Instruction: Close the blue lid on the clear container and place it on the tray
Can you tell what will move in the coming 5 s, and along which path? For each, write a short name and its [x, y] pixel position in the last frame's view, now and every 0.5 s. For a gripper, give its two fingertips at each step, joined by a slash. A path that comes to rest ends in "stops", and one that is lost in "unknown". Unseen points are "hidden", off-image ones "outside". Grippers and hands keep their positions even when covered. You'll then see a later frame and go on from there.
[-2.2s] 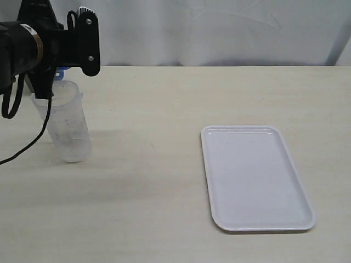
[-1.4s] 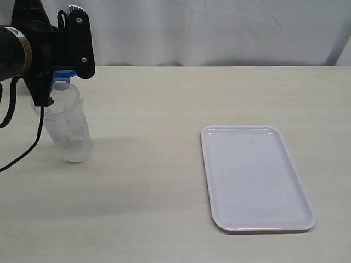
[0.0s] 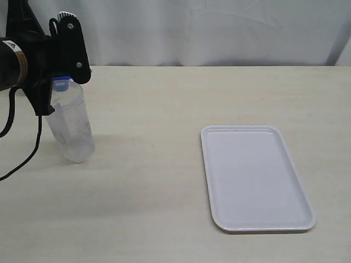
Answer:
blue lid: [59, 67] [55, 62] [48, 56] [56, 67] hidden hidden hidden hidden hidden [61, 93] [60, 91]
robot's left gripper: [60, 53]/[61, 58] [58, 51]/[59, 56] [43, 41]/[45, 46] [53, 52]/[55, 57] [60, 55]/[61, 60] [60, 64]/[62, 69] [62, 65]/[63, 70] [66, 78]/[67, 83] [66, 89]/[68, 94] [67, 108]/[68, 113] [69, 110]/[70, 115]

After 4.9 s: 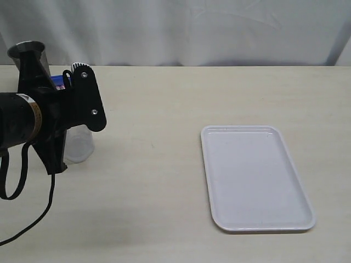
robot's left gripper: [69, 110]/[70, 115] [69, 109]/[70, 114] [63, 96]/[65, 101] [66, 101]/[67, 106] [66, 101]/[67, 106] [67, 104]/[68, 109] [64, 99]/[69, 119] [55, 88]/[63, 108] outside/[6, 65] [3, 73]/[5, 74] [15, 71]/[16, 72]

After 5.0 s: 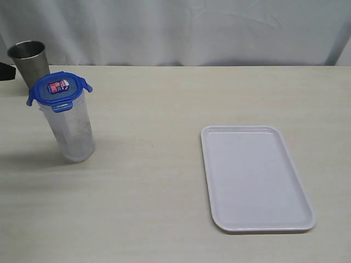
robot's left gripper: [15, 71]/[16, 72] [22, 82]/[23, 82] [6, 89]/[7, 89] [31, 123]/[32, 123] [27, 113]/[29, 113] [21, 107]/[23, 107] [19, 98]/[20, 98] [16, 77]/[17, 77] [22, 88]/[23, 88] [26, 100]/[28, 99] [13, 84]/[14, 84]
robot's right gripper: outside outside [209, 33]/[210, 33] [140, 33]/[142, 34] [103, 70]/[104, 70] [89, 85]/[90, 84] [98, 95]/[100, 94] [121, 112]/[122, 111] [93, 127]/[95, 126] [89, 127]/[91, 126] [91, 129]/[92, 128]

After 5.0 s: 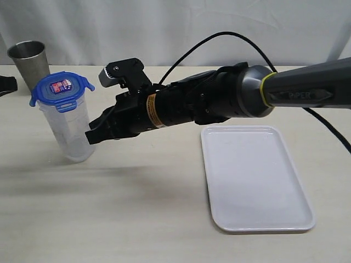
robot's left gripper: [13, 84]/[14, 84] [24, 88]/[26, 88] [21, 91]/[22, 91] [28, 94]/[30, 93] [33, 102]/[34, 102] [30, 108]/[31, 108] [21, 98]/[23, 98] [29, 100]/[30, 100] [27, 107]/[29, 107] [24, 103]/[25, 103] [30, 101]/[31, 101]

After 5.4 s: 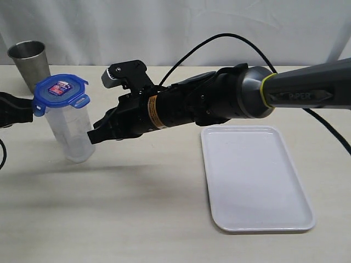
robot's left gripper: [33, 106]/[34, 106] [31, 109]/[32, 109] [31, 111]/[33, 111] [33, 112]/[34, 112] [30, 116]/[32, 116] [5, 118]/[7, 118] [2, 122]/[3, 121] [14, 119]/[16, 119] [27, 125]/[29, 125] [24, 118]/[26, 118] [20, 119]/[22, 119]
robot's right gripper: [94, 129]/[96, 128] [94, 129]/[96, 128] [94, 129]/[96, 128] [94, 129]/[96, 128] [95, 130]/[96, 129] [114, 102]/[116, 102] [56, 26]/[58, 26] [78, 52]/[80, 51] [60, 93]/[62, 92] [60, 98]/[62, 97] [36, 28]/[38, 26]

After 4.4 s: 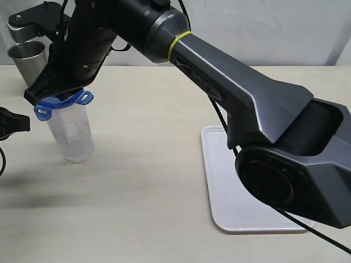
robot's left gripper: [26, 122]/[27, 122] [14, 122]/[16, 122] [20, 124]/[22, 126] outside outside outside outside outside/[4, 115] [26, 143]/[63, 157] [49, 137]/[80, 152] [54, 134]/[84, 148]
robot's right gripper: [60, 98]/[62, 97] [43, 53]/[45, 52] outside outside outside outside stops

